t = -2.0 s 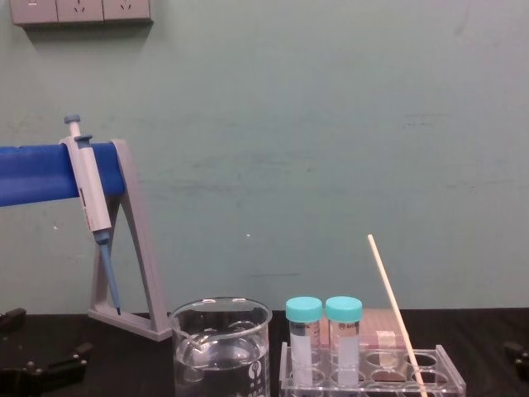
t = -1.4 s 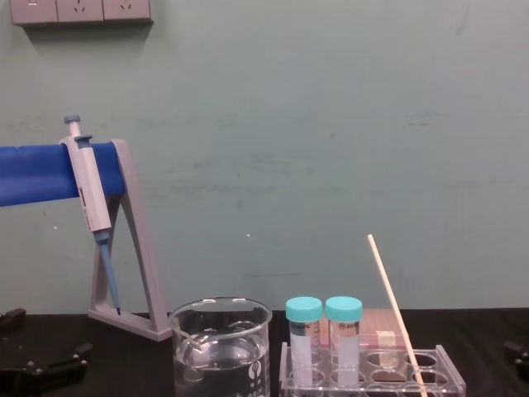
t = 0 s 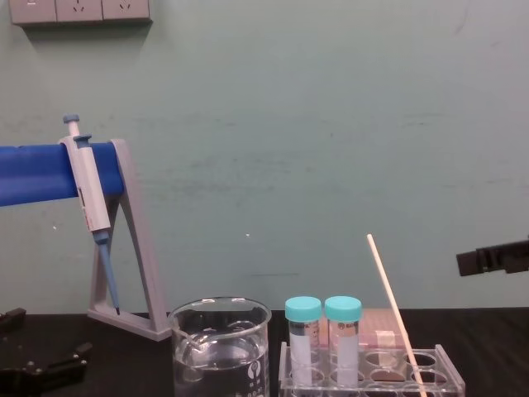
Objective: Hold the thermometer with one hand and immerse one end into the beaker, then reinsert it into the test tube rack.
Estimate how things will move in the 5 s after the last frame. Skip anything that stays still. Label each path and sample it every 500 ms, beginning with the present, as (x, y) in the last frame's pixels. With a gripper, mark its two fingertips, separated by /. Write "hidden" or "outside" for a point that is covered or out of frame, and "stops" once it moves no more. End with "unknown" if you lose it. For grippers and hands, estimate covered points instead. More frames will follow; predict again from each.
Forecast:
thin wooden stick (thermometer): (402, 328) (402, 328) (402, 328) (402, 328) (402, 328) (402, 328) (402, 328) (404, 326) (404, 307) (397, 249) (351, 164)
right gripper: (460, 265)/(479, 259) (435, 264)/(453, 256) (390, 278)/(403, 270) (371, 284)/(382, 278) (358, 288)/(367, 283) (358, 289)/(366, 284) (362, 288)/(369, 283) (370, 284)/(376, 281) (373, 263)/(378, 261) (366, 205)/(371, 204) (323, 118)/(328, 118)

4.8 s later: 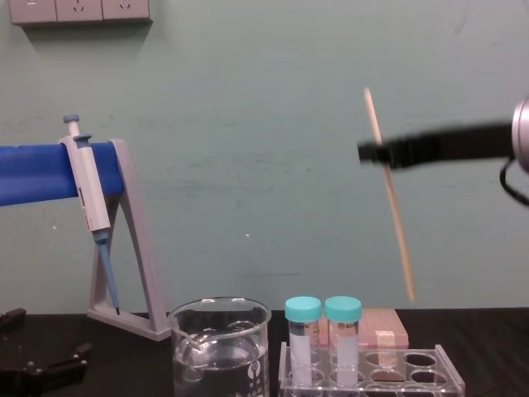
thin wooden stick (thermometer): (389, 194) (294, 117) (263, 178) (232, 239) (219, 270) (218, 283) (218, 295) stops
right gripper: (360, 153)/(365, 152) (267, 65)/(272, 66) (238, 126)/(243, 126) (209, 188)/(214, 185) (197, 220)/(202, 217) (195, 233)/(201, 230) (194, 246)/(199, 243) stops

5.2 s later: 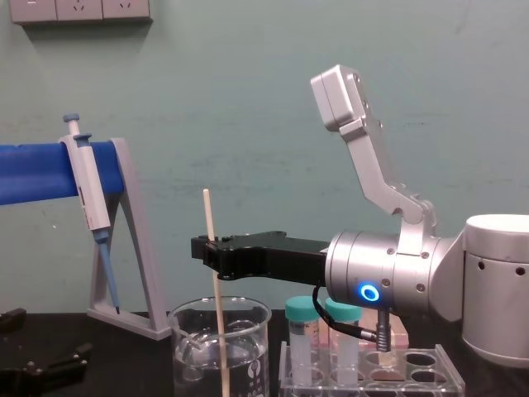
thin wooden stick (thermometer): (217, 298) (217, 298) (217, 298) (217, 298) (217, 298) (217, 298) (222, 252) (229, 175) (284, 99) (399, 109) (429, 198)
right gripper: (193, 249)/(199, 246) (193, 249)/(199, 246) (193, 249)/(199, 246) (193, 249)/(199, 246) (193, 249)/(199, 246) (193, 249)/(199, 246) (198, 202)/(204, 200) (206, 125)/(212, 125) (261, 45)/(266, 47) (376, 54)/(382, 56) (407, 150)/(413, 151)

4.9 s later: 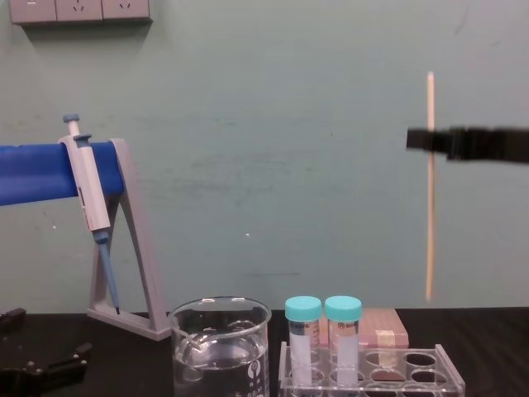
thin wooden stick (thermometer): (431, 186) (424, 236) (416, 247) (413, 270) (413, 293) (415, 307) (412, 314) (403, 315) (398, 318) (407, 314) (432, 316)
right gripper: (408, 138)/(415, 139) (400, 188)/(407, 187) (391, 199)/(398, 197) (387, 222)/(394, 221) (386, 247)/(394, 244) (388, 262)/(395, 259) (385, 270)/(395, 267) (376, 273)/(404, 265) (373, 274)/(417, 261) (395, 265)/(441, 254) (414, 252)/(460, 241)

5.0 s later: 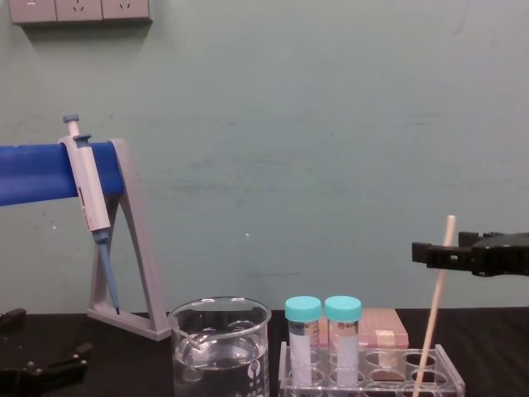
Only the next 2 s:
thin wooden stick (thermometer): (432, 316) (446, 327) (452, 332) stops
right gripper: (414, 252)/(460, 241) (425, 188)/(476, 177) (488, 174)/(510, 162) (519, 254)/(527, 235) (501, 327)/(527, 299)

